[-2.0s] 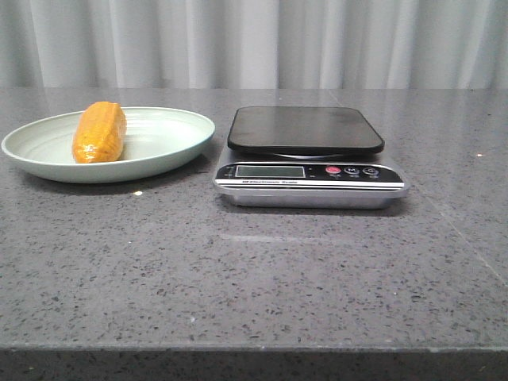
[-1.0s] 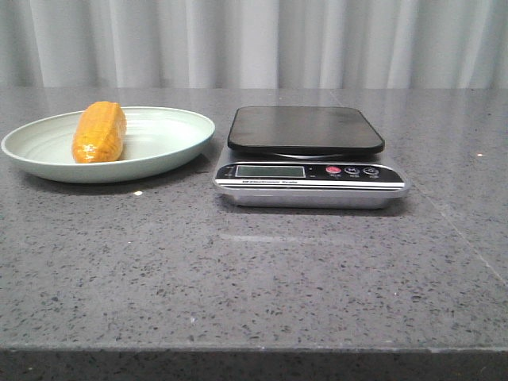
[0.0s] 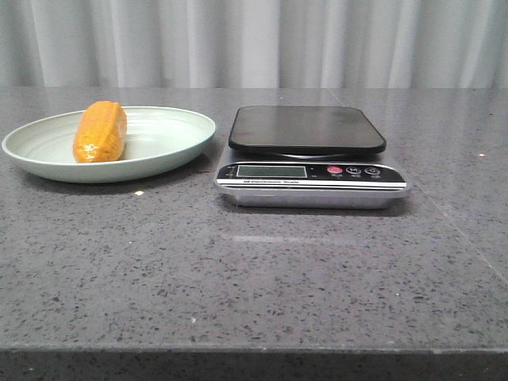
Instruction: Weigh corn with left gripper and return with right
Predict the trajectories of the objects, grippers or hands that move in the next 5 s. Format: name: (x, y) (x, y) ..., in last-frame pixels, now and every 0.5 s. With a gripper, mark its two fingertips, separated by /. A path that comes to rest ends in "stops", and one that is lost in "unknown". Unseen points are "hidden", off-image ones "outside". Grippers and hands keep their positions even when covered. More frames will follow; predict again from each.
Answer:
orange corn cob: (100, 133) (100, 133) (100, 133) (120, 115) (152, 86) (192, 75) (245, 90) (288, 102) stops
left gripper: outside outside (34, 106)/(106, 93) (67, 95)/(132, 84) (121, 75)/(175, 69) (173, 73)/(224, 66) (225, 97)/(281, 84) (265, 116)/(329, 98) (228, 64)/(297, 52) outside outside

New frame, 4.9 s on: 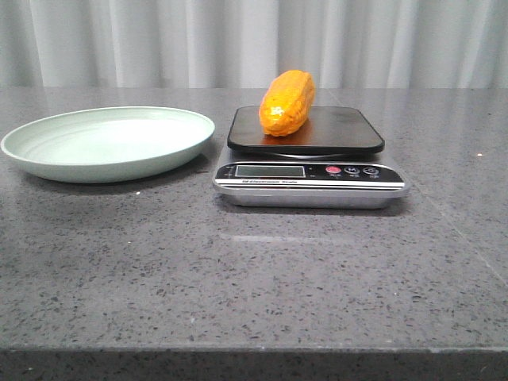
orange corn cob: (288, 102) (288, 102) (288, 102) (288, 102) (288, 102) (288, 102) (288, 102) (280, 101) (271, 99) (199, 74) (129, 74)
right gripper: outside outside outside outside outside outside outside (240, 52)/(320, 60) (243, 103)/(312, 104) (168, 87)/(233, 96) (98, 66)/(168, 86)

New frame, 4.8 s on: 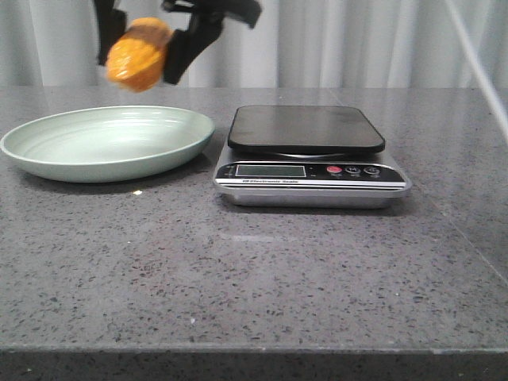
orange corn cob: (139, 54) (116, 101) (97, 130) (92, 131) stops
right gripper: (106, 64)/(171, 82) (87, 69)/(165, 92) (141, 24)/(224, 48) outside outside outside outside outside outside outside outside

